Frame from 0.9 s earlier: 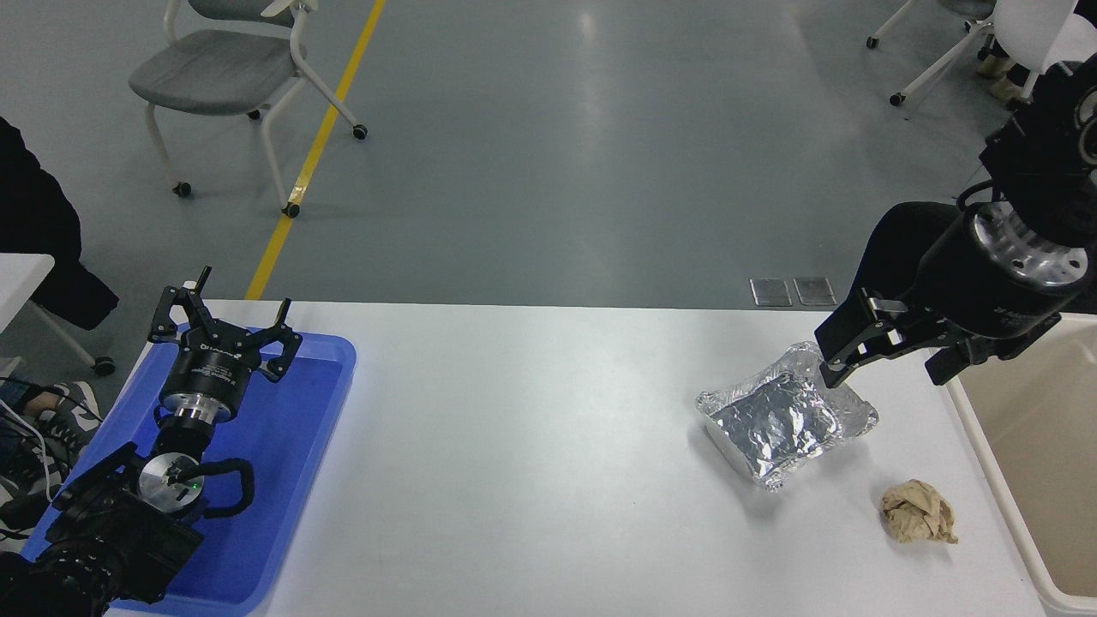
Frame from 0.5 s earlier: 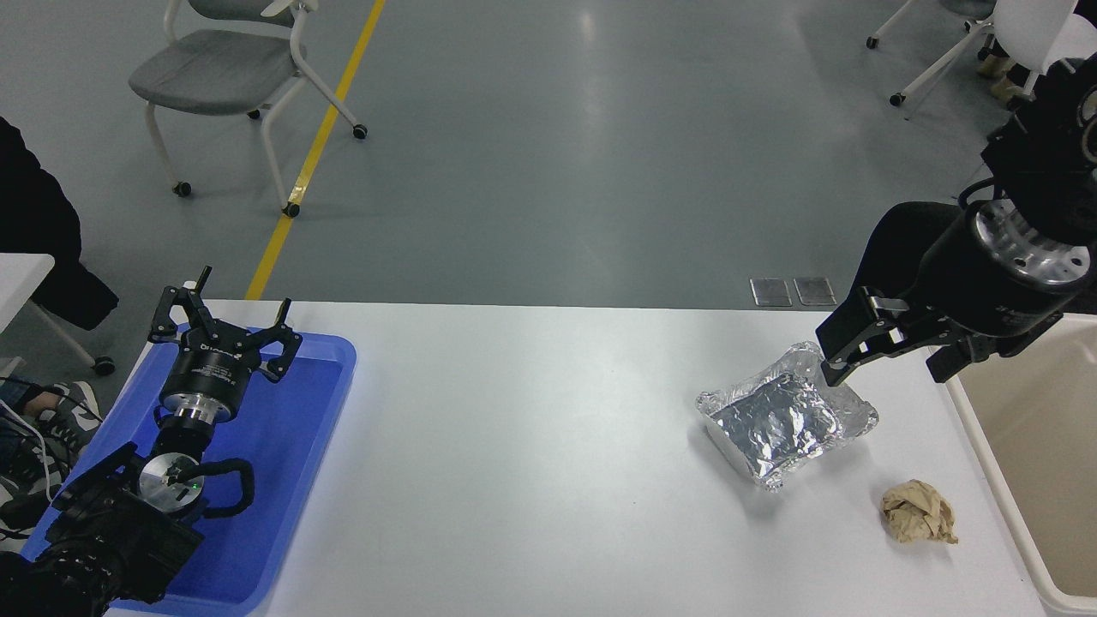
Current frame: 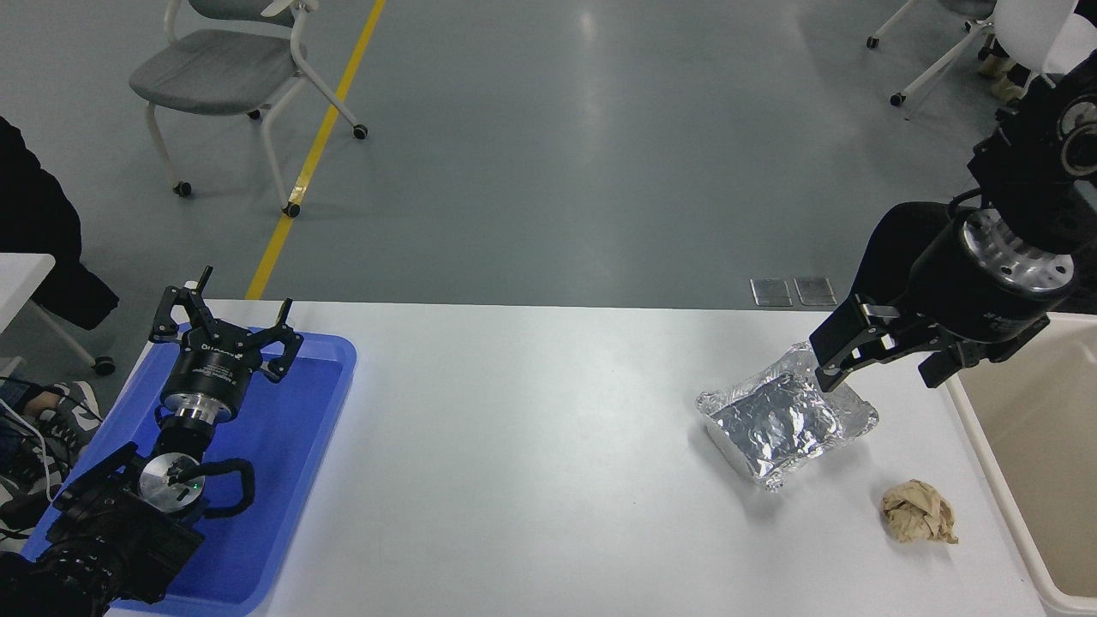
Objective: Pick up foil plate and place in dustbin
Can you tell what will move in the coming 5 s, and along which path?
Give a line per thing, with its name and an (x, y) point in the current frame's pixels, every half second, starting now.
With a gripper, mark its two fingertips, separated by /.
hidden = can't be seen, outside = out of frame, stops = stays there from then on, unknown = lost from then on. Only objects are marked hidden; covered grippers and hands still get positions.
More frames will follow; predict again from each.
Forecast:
crinkled aluminium foil plate: (785, 416) (785, 416) (785, 416) (785, 416) (785, 416) (785, 416) (772, 418) (777, 386) (815, 322) (874, 258) (985, 240)
robot's right gripper: (835, 383)/(931, 379) (843, 373)/(933, 369) (852, 361)/(933, 365) (861, 397)/(939, 412) (815, 420)/(886, 440) (804, 445)/(828, 453) (807, 452)/(807, 452) (811, 430)/(811, 430) (870, 346)/(870, 346) (933, 262)/(933, 262) (1039, 239)/(1039, 239)

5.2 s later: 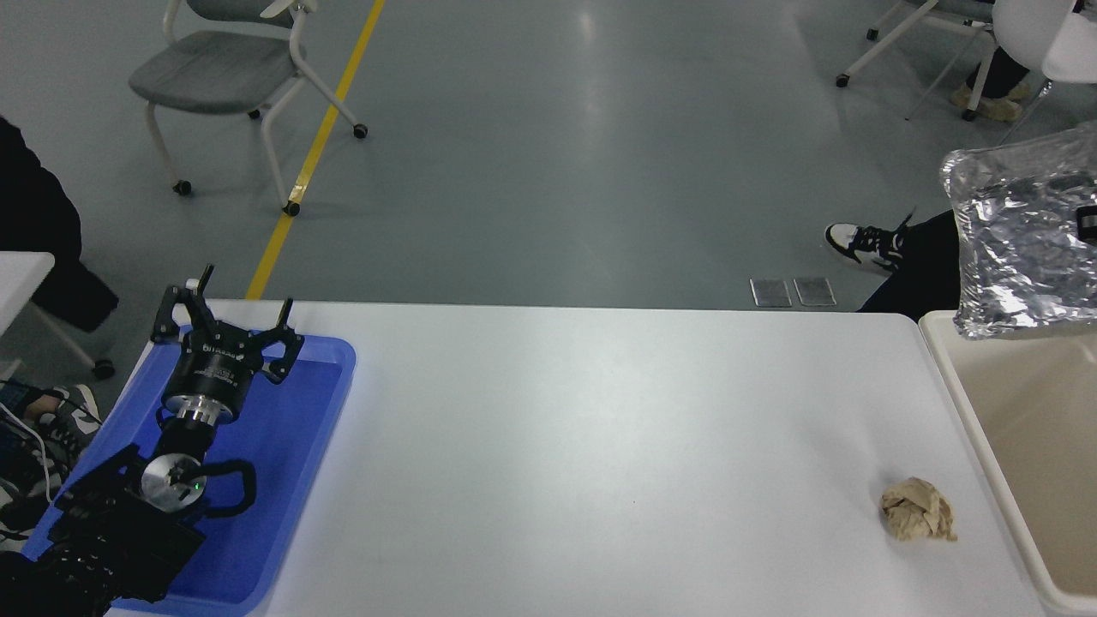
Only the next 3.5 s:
crinkled aluminium foil plate: (1032, 233) hidden (1094, 387) (1067, 427) hidden hidden hidden hidden
robot's right gripper: outside outside outside outside (1058, 420)/outside (959, 354)/(1044, 362) (855, 354)/(939, 353) (805, 346)/(897, 340)

